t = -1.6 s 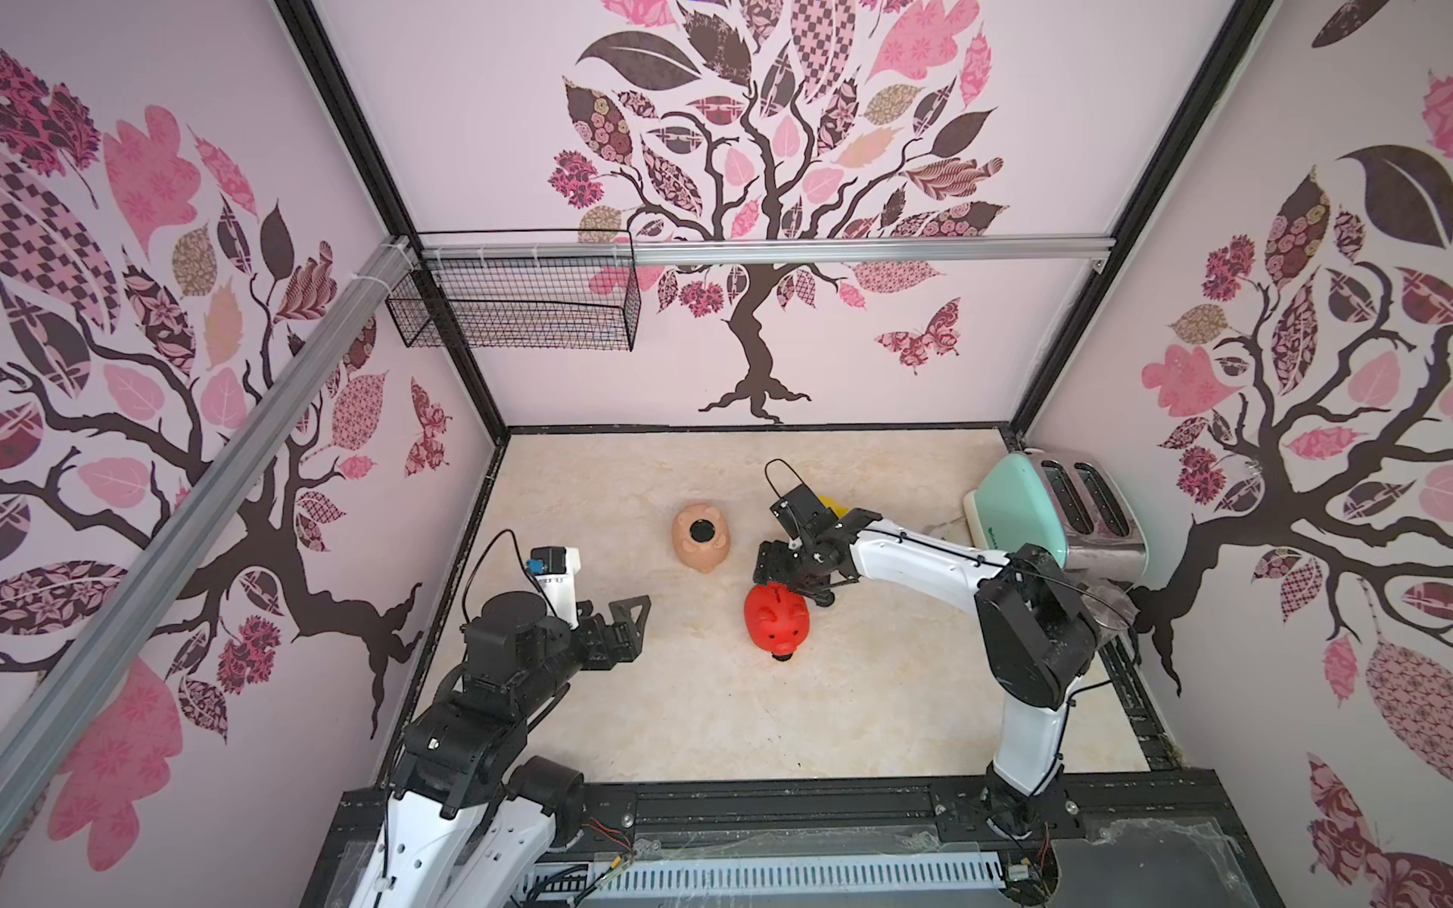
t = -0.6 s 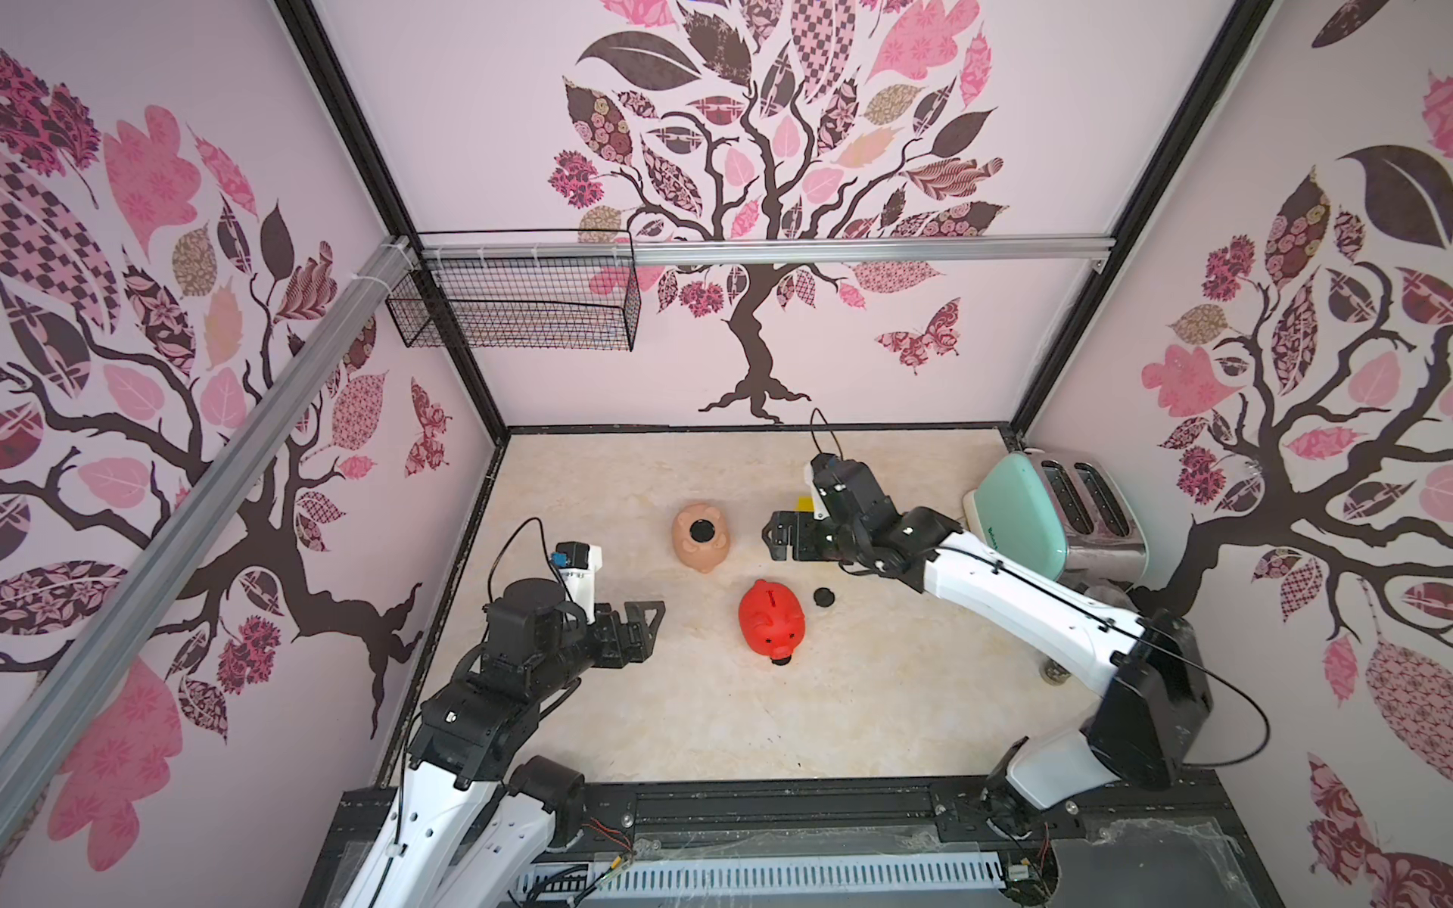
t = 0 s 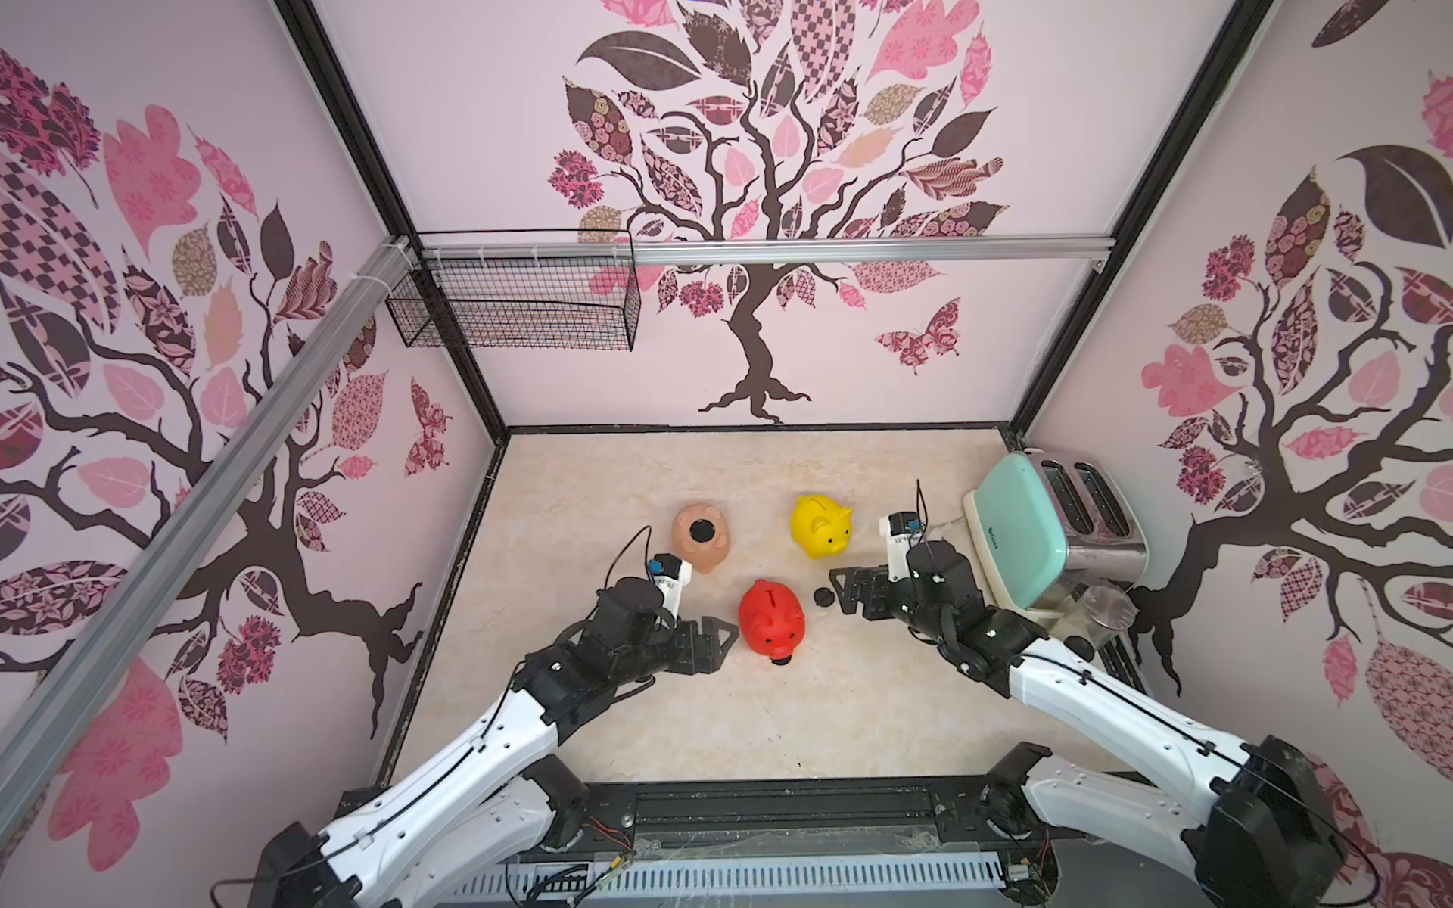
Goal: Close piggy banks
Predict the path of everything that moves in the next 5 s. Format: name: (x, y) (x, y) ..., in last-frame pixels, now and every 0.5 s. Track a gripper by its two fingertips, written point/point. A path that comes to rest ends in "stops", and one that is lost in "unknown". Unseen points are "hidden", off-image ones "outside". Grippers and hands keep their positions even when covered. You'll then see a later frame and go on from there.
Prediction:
robot's left gripper: (695, 629)/(736, 632) (730, 608)/(768, 609) (738, 616)/(770, 616) (741, 618)/(774, 619) (744, 621)/(773, 622) (747, 619)/(773, 619) (740, 616)/(761, 614) (738, 613)/(753, 610) (736, 612)/(750, 610) (728, 607)/(741, 604) (715, 616)/(728, 612)

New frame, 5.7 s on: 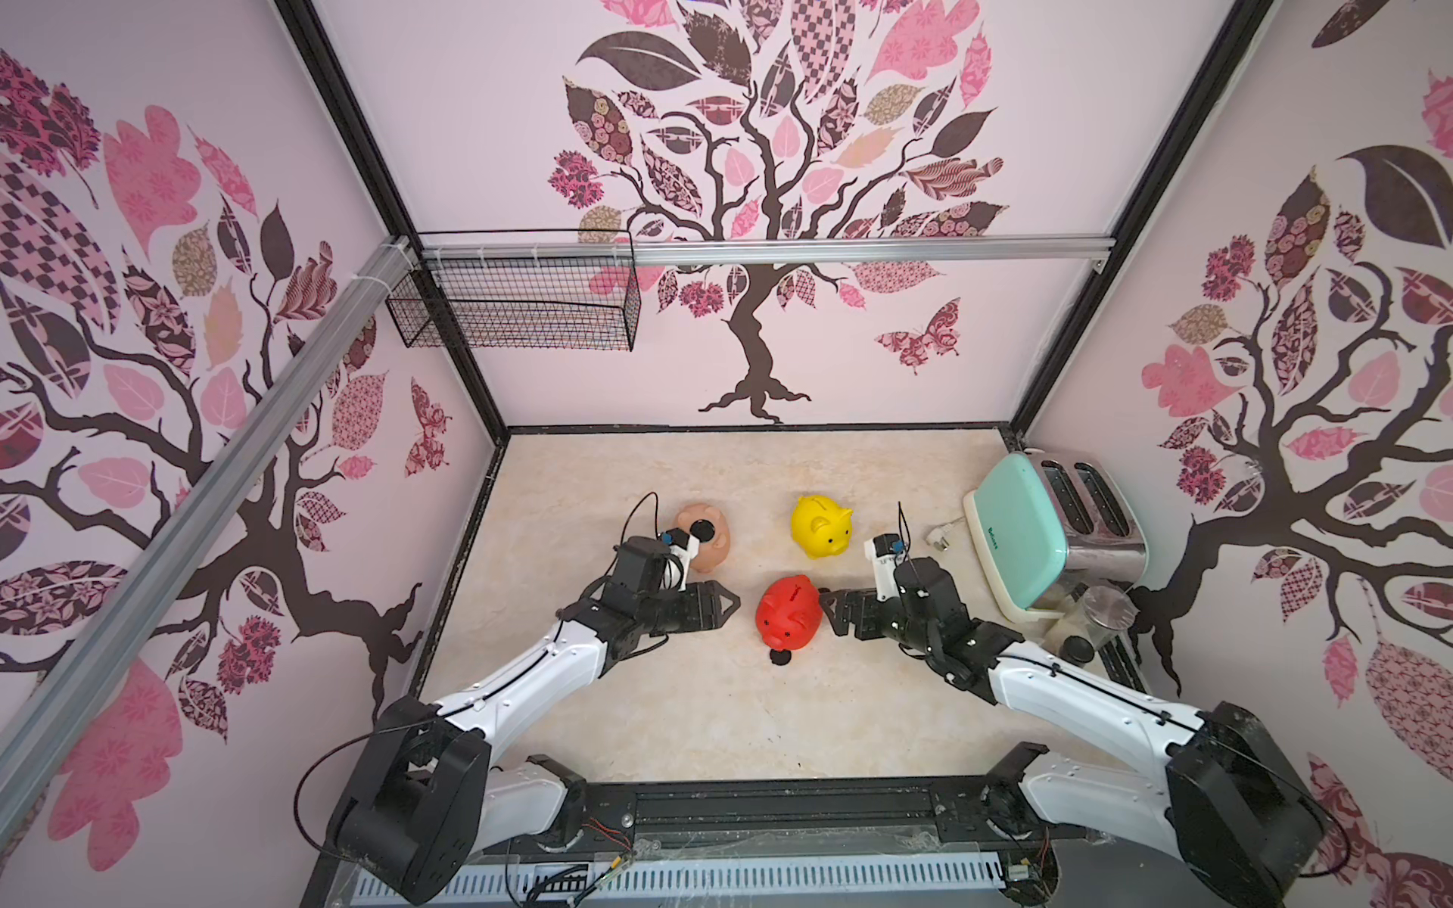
robot's left gripper: (710, 606)/(739, 602) (745, 579)/(781, 588) (753, 594)/(781, 604) (761, 597)/(782, 604) (755, 590)/(771, 592) (744, 583)/(759, 584) (741, 578)/(754, 577) (735, 574)/(749, 573) (720, 610)/(733, 608) (717, 614)/(731, 612) (703, 629)/(718, 626)

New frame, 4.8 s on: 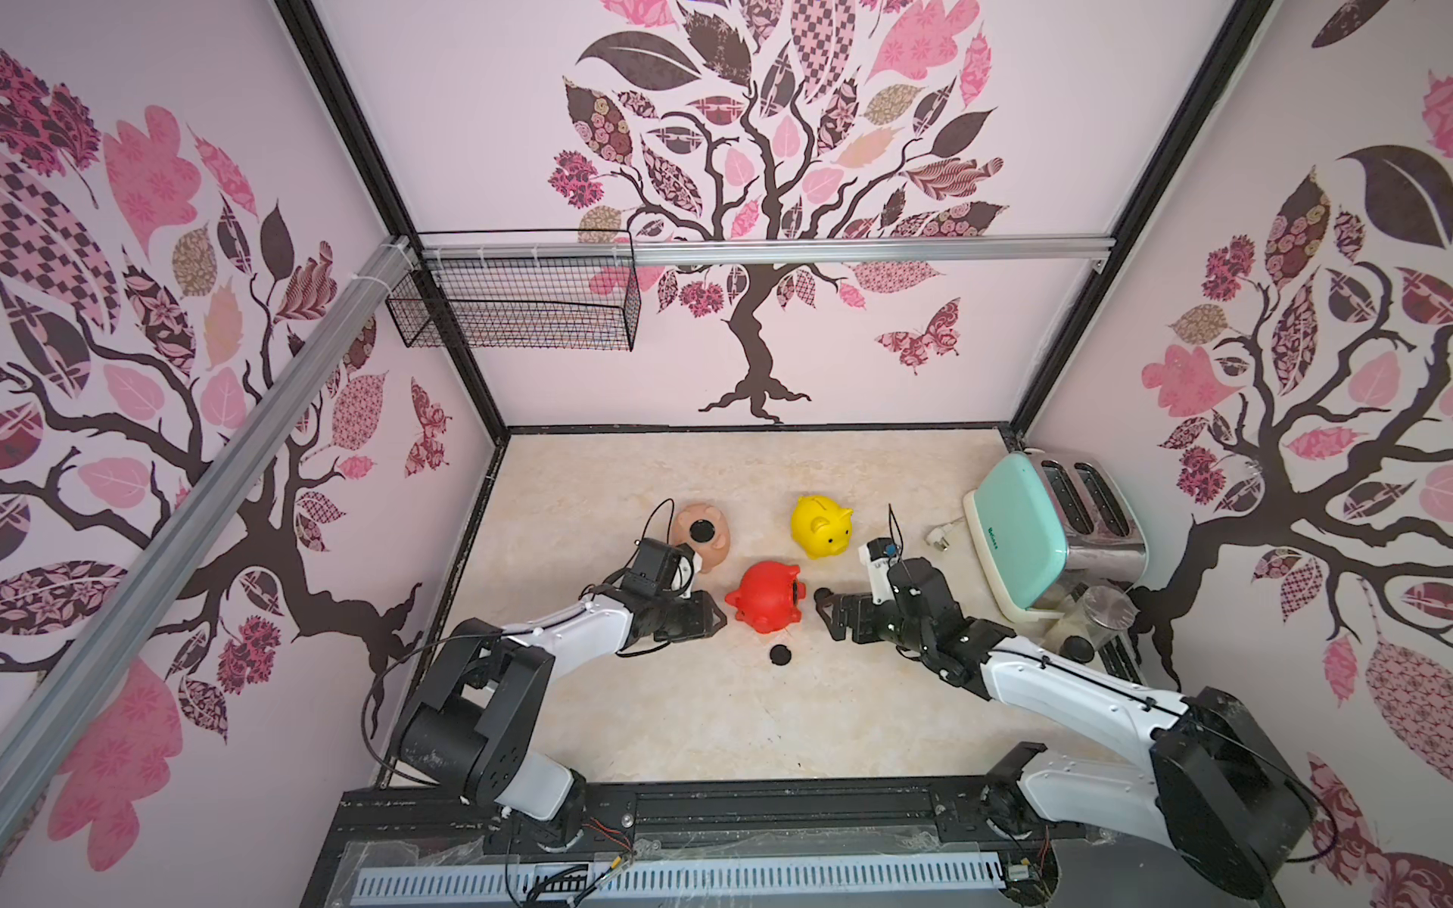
robot's left gripper: (709, 624)/(724, 621) (705, 609)/(720, 607) (719, 595)/(732, 594) (723, 589)/(737, 589) (722, 590)/(738, 590) (725, 593)/(740, 593) stops
robot's right gripper: (817, 606)/(859, 602) (817, 606)/(858, 602) (813, 600)/(855, 592) (809, 586)/(850, 579) (797, 570)/(831, 571) (790, 574)/(819, 580) (784, 568)/(809, 575) (782, 568)/(807, 576) stops

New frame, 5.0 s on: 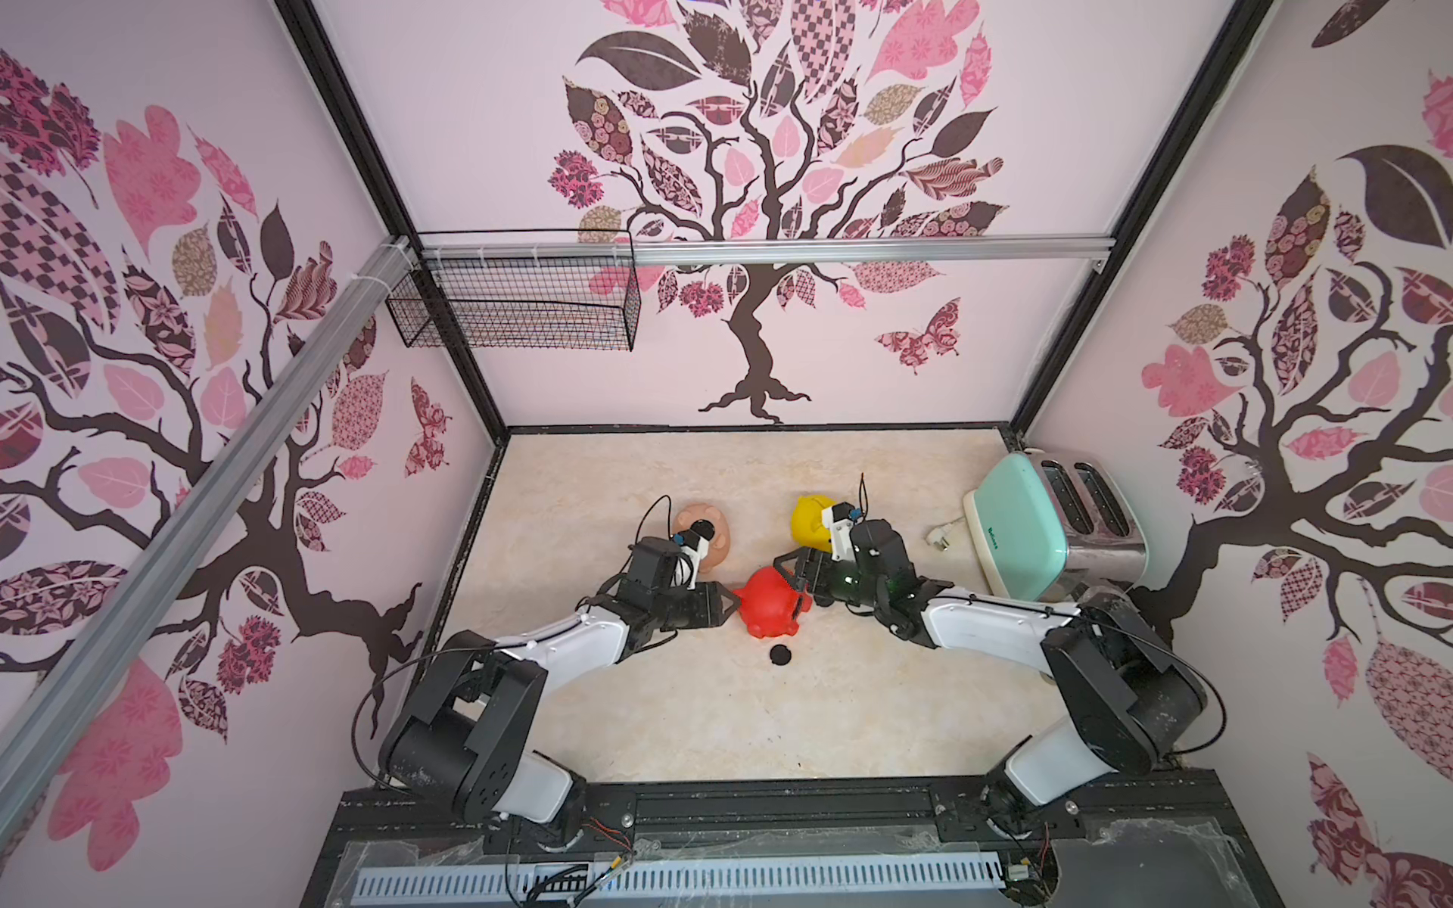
robot's left gripper: (721, 604)/(738, 602) (720, 580)/(740, 579) (729, 573)/(748, 571) (730, 601)/(749, 600) stops

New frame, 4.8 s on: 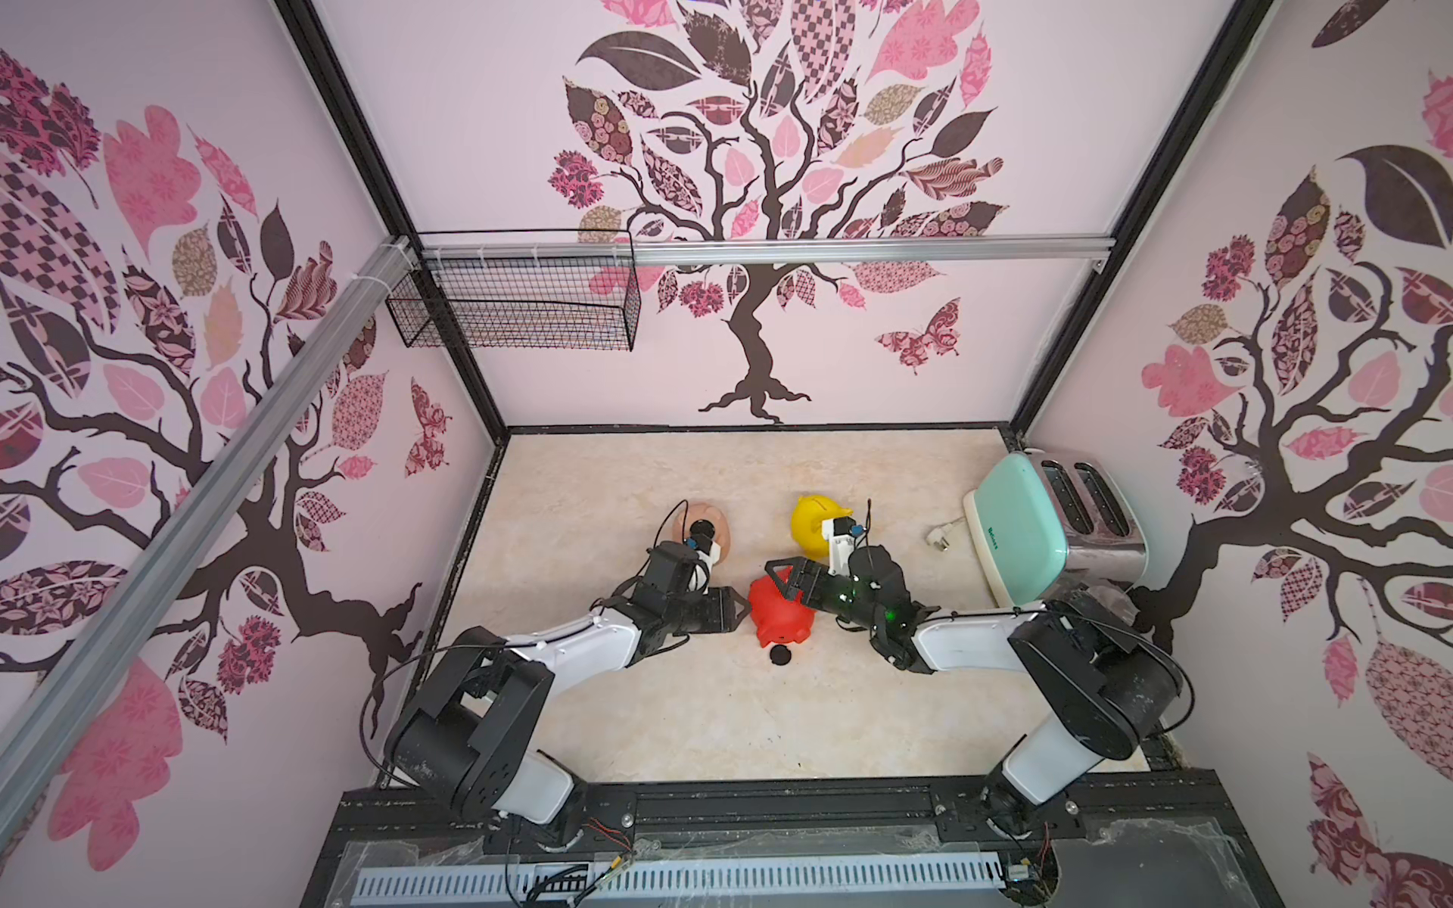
robot's left gripper: (729, 609)/(749, 607) (727, 610)/(748, 609) (724, 616)/(745, 614) (721, 622)/(742, 620) (721, 620)/(742, 618) (723, 614)/(745, 612) (716, 612)/(737, 609) (709, 612)/(731, 609) (700, 606)/(736, 600) stops
robot's right gripper: (765, 567)/(791, 575) (763, 565)/(789, 575) (756, 560)/(781, 570) (745, 553)/(769, 565) (732, 553)/(756, 565) (723, 558)/(749, 571) (729, 550)/(760, 558) (776, 583)/(821, 574) (790, 645)/(834, 628) (780, 665)/(822, 646) (777, 676)/(822, 655)

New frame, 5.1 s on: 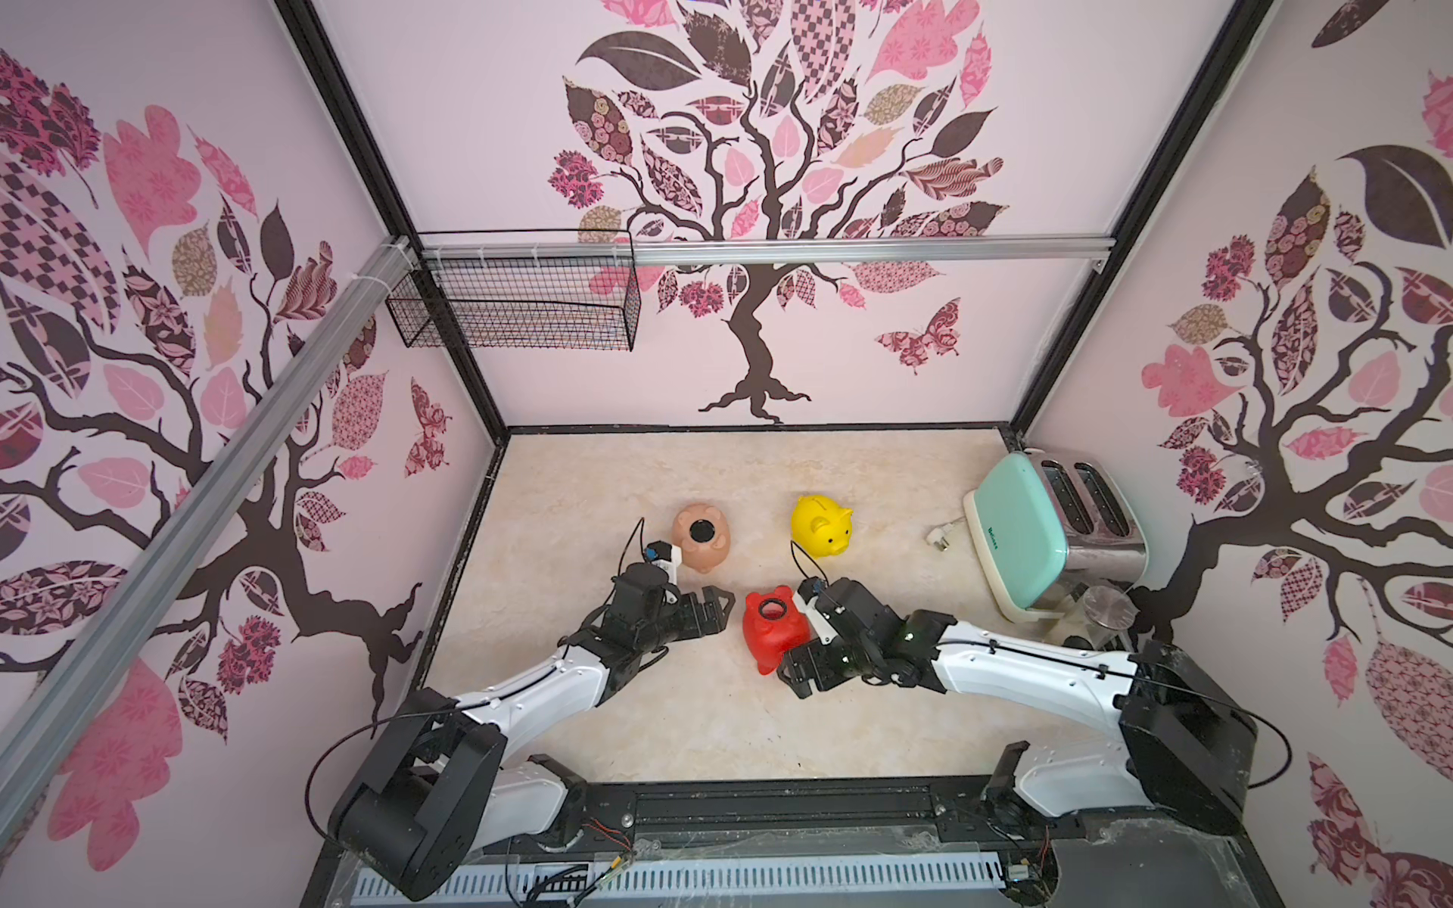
robot's left gripper: (689, 606)/(732, 598) (689, 606)/(732, 598) (689, 606)/(732, 598) (689, 606)/(732, 597) (689, 607)/(732, 600) (701, 602)/(740, 599) (721, 572)/(759, 571) (740, 566)/(777, 565) (749, 570)/(786, 570) (748, 584)/(785, 580) (740, 587)/(777, 582)
robot's right gripper: (779, 674)/(824, 654) (783, 670)/(830, 651) (793, 662)/(843, 645) (807, 650)/(860, 637) (817, 632)/(870, 625) (818, 612)/(870, 608) (824, 600)/(876, 599) (824, 626)/(870, 629) (814, 643)/(858, 650) (800, 630)/(844, 639) (797, 623)/(842, 631)

